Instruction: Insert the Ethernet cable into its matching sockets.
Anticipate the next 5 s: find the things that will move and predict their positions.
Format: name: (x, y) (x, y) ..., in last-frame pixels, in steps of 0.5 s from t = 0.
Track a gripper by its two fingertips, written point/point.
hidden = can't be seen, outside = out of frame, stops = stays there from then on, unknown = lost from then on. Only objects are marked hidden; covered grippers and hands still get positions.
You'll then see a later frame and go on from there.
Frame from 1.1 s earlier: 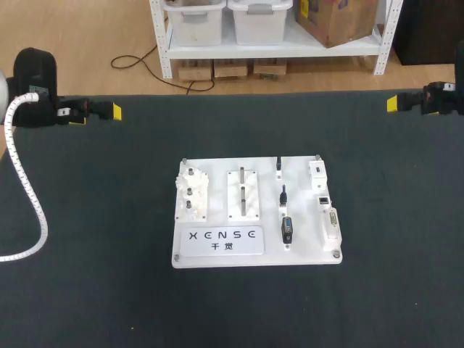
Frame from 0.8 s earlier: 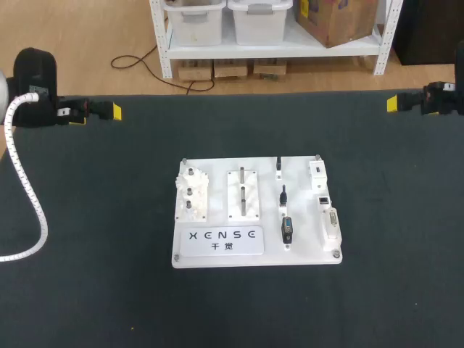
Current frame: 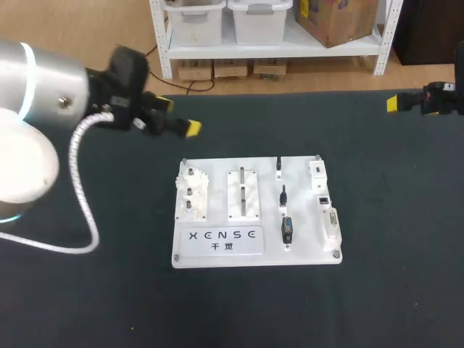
black Ethernet plug: (283, 196) (283, 196) (283, 196) (283, 196) (283, 196) (283, 196) (283, 196) (283, 196) (283, 196) (291, 192) (302, 185)
robot's left gripper: (169, 107)/(195, 127) (213, 129)/(222, 166) (220, 151)/(215, 192) (220, 162)/(218, 203) stops
robot's right gripper: (390, 108)/(422, 110) (390, 108)/(422, 110) (390, 108)/(422, 110) (390, 108)/(422, 110) (386, 111)/(418, 113) (324, 137)/(360, 140) (286, 175)/(328, 173) (270, 195)/(313, 189) (271, 196)/(305, 191) (281, 196)/(287, 195) (283, 189)/(289, 188)

